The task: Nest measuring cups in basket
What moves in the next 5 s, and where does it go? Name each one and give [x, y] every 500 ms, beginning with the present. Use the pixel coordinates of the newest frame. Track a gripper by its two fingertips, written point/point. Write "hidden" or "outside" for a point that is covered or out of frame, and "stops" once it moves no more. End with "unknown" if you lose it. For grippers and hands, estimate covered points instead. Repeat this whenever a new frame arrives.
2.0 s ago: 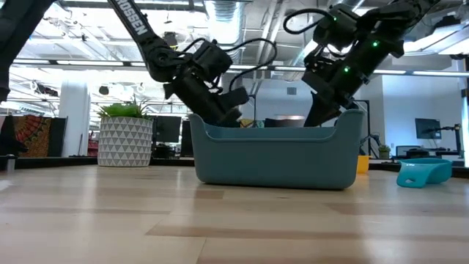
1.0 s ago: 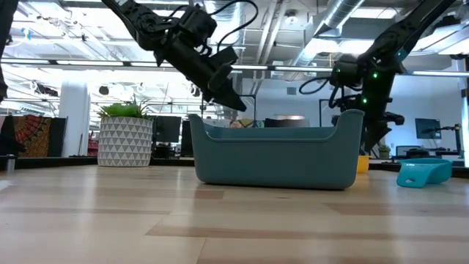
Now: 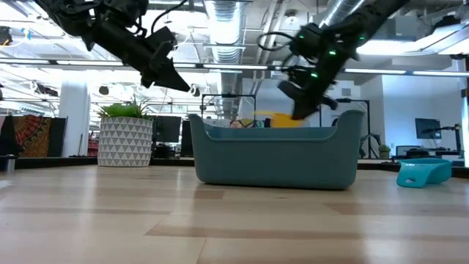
robot's left gripper: [189, 89]/[189, 89] [183, 98]/[183, 98] [182, 100]/[182, 100] [177, 105]/[177, 105] [186, 116]/[186, 116] [208, 153]/[208, 153] [207, 147]/[207, 147] [208, 141]/[208, 141] [205, 146]/[205, 146] [208, 139]/[208, 139] [206, 145]/[206, 145]
robot's right gripper: [291, 125]/[291, 125] [257, 132]/[258, 132] [251, 135]/[256, 137] [249, 135]/[259, 138] [251, 135]/[258, 136] [266, 123]/[267, 123] [264, 137]/[266, 137] [262, 136]/[263, 136] [264, 140]/[265, 140] [265, 149]/[265, 149] [264, 153]/[264, 153]

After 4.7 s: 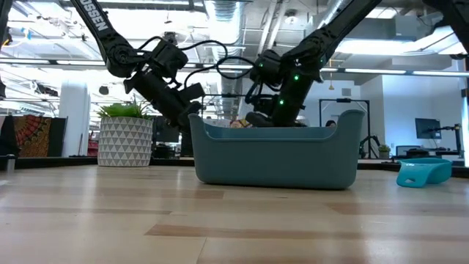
robot's left gripper: [207, 140]/[207, 140] [205, 147]/[205, 147] [209, 127]/[209, 127] [203, 157]/[203, 157] [207, 140]/[207, 140] [205, 145]/[205, 145] [207, 140]/[207, 140] [205, 145]/[205, 145] [207, 139]/[207, 139] [202, 146]/[202, 146] [203, 142]/[203, 142]
robot's right gripper: [265, 155]/[265, 155] [264, 153]/[264, 153] [265, 153]/[266, 153] [264, 153]/[265, 153] [264, 153]/[265, 153] [254, 142]/[255, 143] [238, 142]/[239, 143] [238, 147]/[239, 148] stops

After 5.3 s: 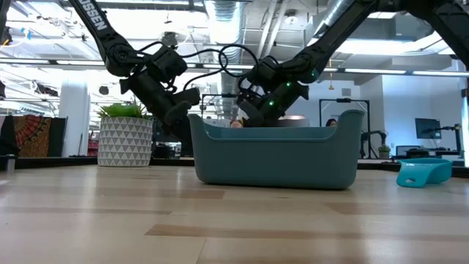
turquoise measuring cup: [424, 172] [424, 172] [424, 172] [424, 172] [424, 172] [424, 172] [424, 172] [424, 172] [425, 171] [431, 165] [436, 170]
robot's left gripper: [200, 148]/[200, 148] [202, 144]/[202, 144] [191, 152]/[191, 152] [198, 159]/[198, 159] [232, 154]/[232, 154] [184, 130]/[184, 130] [166, 98]/[166, 98] [197, 105]/[199, 102] [218, 98]/[222, 94] [212, 107]/[217, 105] [212, 107]/[217, 105]
robot's right gripper: [234, 147]/[234, 147] [229, 146]/[229, 146] [232, 143]/[232, 143] [248, 130]/[248, 130] [259, 118]/[259, 118] [276, 111]/[277, 112] [295, 104]/[297, 106] [375, 135]/[375, 136] [397, 151]/[394, 152] [412, 174]/[408, 173] [410, 146]/[408, 148]

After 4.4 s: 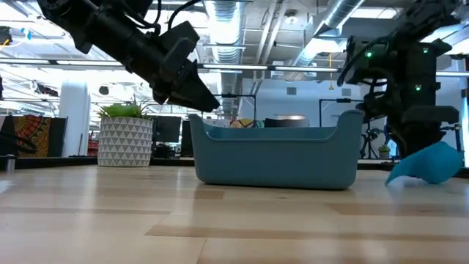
turquoise measuring cup: [429, 164] [435, 169] [441, 175] [441, 175] [441, 175] [441, 175] [441, 175] [441, 175] [439, 167] [401, 142] [312, 105]
robot's right gripper: [415, 175]/[410, 174] [406, 149]/[404, 150] [421, 144]/[419, 146] [465, 135]/[465, 136] [463, 133]/[463, 135] [467, 153]/[466, 150] [464, 158]/[461, 155] outside/[468, 163] outside [415, 123]/[416, 123] [308, 93]/[309, 94]

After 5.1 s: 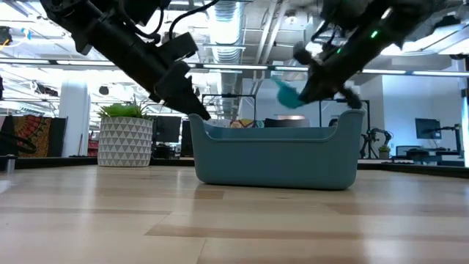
turquoise measuring cup: [289, 95] [265, 110] [284, 119] [358, 156] [387, 168] stops
robot's left gripper: [205, 114]/[209, 115] [200, 119]/[204, 121] [196, 124]/[199, 125] [168, 135]/[167, 137] [119, 85]/[110, 73] outside outside outside outside outside outside
robot's right gripper: [297, 102]/[298, 103] [273, 119]/[275, 120] [285, 122]/[287, 123] [374, 151]/[376, 151] [395, 170]/[401, 170] [376, 162]/[396, 163] [347, 132]/[364, 135] [339, 121]/[355, 125] [338, 120]/[355, 124] [338, 120]/[354, 124] [340, 117]/[355, 122]

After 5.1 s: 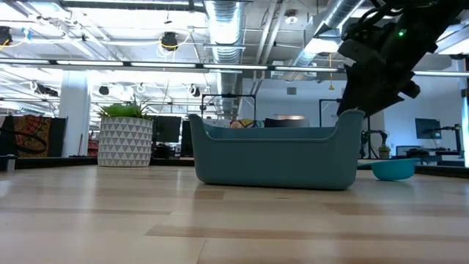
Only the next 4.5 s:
green measuring cup: hidden hidden [166, 42] [238, 32] [250, 25] [257, 27] [287, 50] [299, 59] [296, 60] [292, 68]
robot's left gripper: outside outside [183, 31]/[183, 31] [226, 37]/[226, 37] [235, 24]/[235, 24] [238, 24]/[238, 24] [251, 9]/[253, 5] [262, 12]/outside [277, 27]/[280, 13] [276, 27]/[276, 26]
robot's right gripper: [339, 116]/[354, 121] [313, 84]/[325, 97] [309, 6]/[322, 28] [288, 12]/[301, 31] outside/[279, 11] outside/[262, 6] [280, 21]/[280, 22] [288, 20]/[287, 21] [286, 25]/[286, 26] [281, 34]/[281, 35]

